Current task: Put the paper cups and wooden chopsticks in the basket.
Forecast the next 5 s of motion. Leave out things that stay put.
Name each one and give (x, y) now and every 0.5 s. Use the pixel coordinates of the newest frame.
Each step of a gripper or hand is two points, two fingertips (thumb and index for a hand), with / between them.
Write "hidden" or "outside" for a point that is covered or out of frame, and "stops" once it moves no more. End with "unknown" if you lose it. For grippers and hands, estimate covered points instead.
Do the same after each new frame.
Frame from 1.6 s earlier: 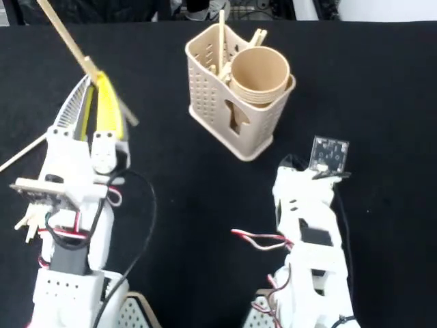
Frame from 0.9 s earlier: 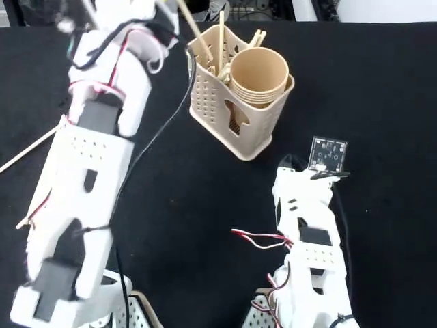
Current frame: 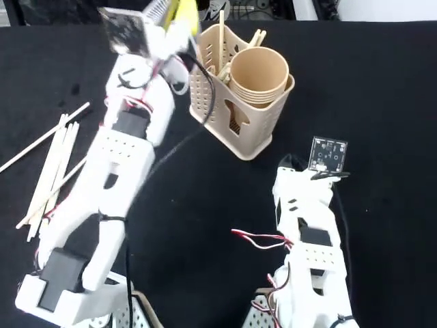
wooden chopstick: (191, 24) (196, 36) (200, 48) (200, 52) (200, 54) (194, 52) (181, 55) (142, 106) stops
wooden chopstick: (198, 44) (203, 62) (207, 77) stops
left gripper: (179, 0)/(188, 0) (189, 23)/(198, 24) (197, 44)/(205, 46) (197, 58)/(205, 58) (197, 63)/(205, 63) (192, 59)/(201, 59) (182, 66)/(191, 67) (137, 128)/(152, 128) (130, 119)/(148, 118) (105, 107)/(128, 106) (103, 92)/(127, 90)

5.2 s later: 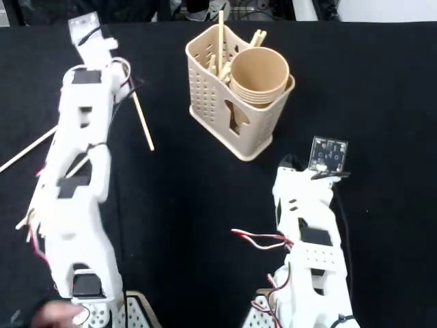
wooden chopstick: (139, 106) (139, 106) (139, 106) (125, 83) (110, 60) (126, 78) (145, 82) (166, 64) (196, 32) (218, 36) (219, 44)
left gripper: (109, 85)/(131, 83) (117, 87)/(133, 85) (124, 90)/(135, 87) (111, 65)/(121, 63) (97, 40)/(106, 38) (120, 55)/(130, 54) (141, 57)/(151, 57) (158, 40)/(167, 40) (186, 11)/(195, 11) (214, 3)/(222, 4) (216, 11)/(224, 13)
human hand: (75, 326)/(83, 310) (92, 327)/(101, 317) (109, 327)/(119, 325) outside outside outside outside outside outside outside outside

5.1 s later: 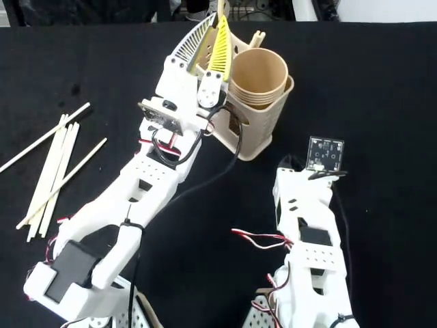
wooden chopstick: (219, 45) (218, 41) (220, 29) (232, 34) (237, 37) (226, 63) (217, 82) stops
left gripper: (216, 12)/(224, 15) (213, 9)/(221, 10) (218, 0)/(225, 0) (234, 8)/(240, 9) (241, 16)/(247, 18) (236, 17)/(248, 21) (221, 13)/(238, 17) (107, 55)/(125, 54) (70, 125)/(91, 125) (72, 144)/(92, 143) (79, 150)/(98, 147)

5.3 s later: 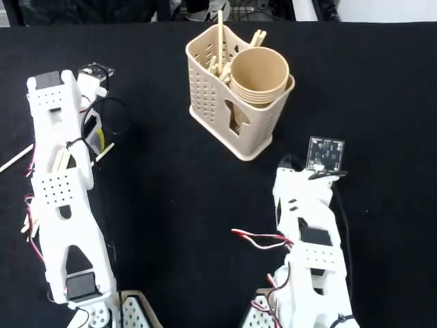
wooden chopstick: (68, 188) (68, 188) (66, 187) (62, 189) (81, 148) (106, 97) (131, 45) (203, 12) (221, 42) (214, 77) (213, 80)
left gripper: (82, 154)/(102, 152) (82, 152)/(103, 148) (92, 157)/(110, 156) (96, 152)/(106, 151) (106, 118)/(114, 118) (119, 77)/(126, 78) (131, 36)/(139, 38) (203, 0)/(214, 0) (228, 10)/(248, 13) (172, 43)/(204, 47) (46, 89)/(72, 85)

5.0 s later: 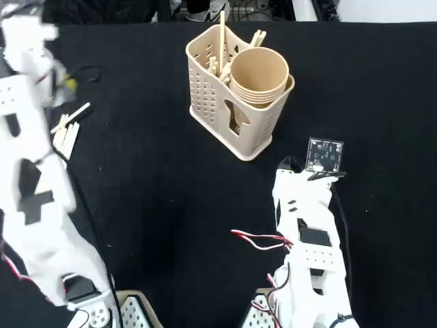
wooden chopstick: (50, 182) (51, 182) (53, 181) (62, 182) (100, 185) (124, 190) (124, 191) (124, 189) hidden hidden hidden
wooden chopstick: (45, 169) (46, 169) (49, 169) (52, 165) (63, 141) (72, 111) (84, 64) (115, 25) (149, 21) (180, 33) (210, 44)
wooden chopstick: (49, 171) (50, 171) (52, 171) (54, 166) (64, 143) (70, 116) (112, 116) (138, 118) (137, 113) stops
wooden chopstick: (58, 178) (58, 177) (56, 176) (58, 174) (71, 161) (96, 155) (116, 159) (121, 159) hidden hidden hidden
wooden chopstick: (61, 180) (60, 180) (59, 180) (58, 179) (58, 176) (57, 174) (76, 175) hidden hidden hidden (76, 175)
left gripper: (46, 89)/(72, 85) (48, 154)/(71, 151) (54, 141)/(67, 138) (53, 134)/(67, 132) (61, 114)/(74, 113) (65, 85)/(76, 83) (74, 46)/(85, 44) (103, 13)/(117, 12) (140, 4)/(155, 3) (176, 10)/(192, 8) (212, 16)/(228, 12)

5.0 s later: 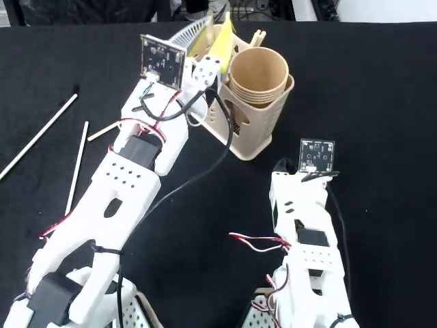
wooden chopstick: (210, 44) (212, 58) (214, 71) (215, 79) stops
wooden chopstick: hidden hidden hidden (120, 161) (119, 161) (122, 141) (126, 109) (139, 76) (156, 42) (166, 32) (174, 33)
left gripper: (212, 16)/(228, 12) (174, 64)/(191, 62) (136, 112)/(155, 112) (117, 141)/(134, 140) (125, 139)/(137, 137) (127, 116)/(137, 115) (127, 79)/(136, 80) (131, 46)/(140, 46) (137, 14)/(147, 12) (148, 10)/(158, 7) (156, 9)/(165, 6)

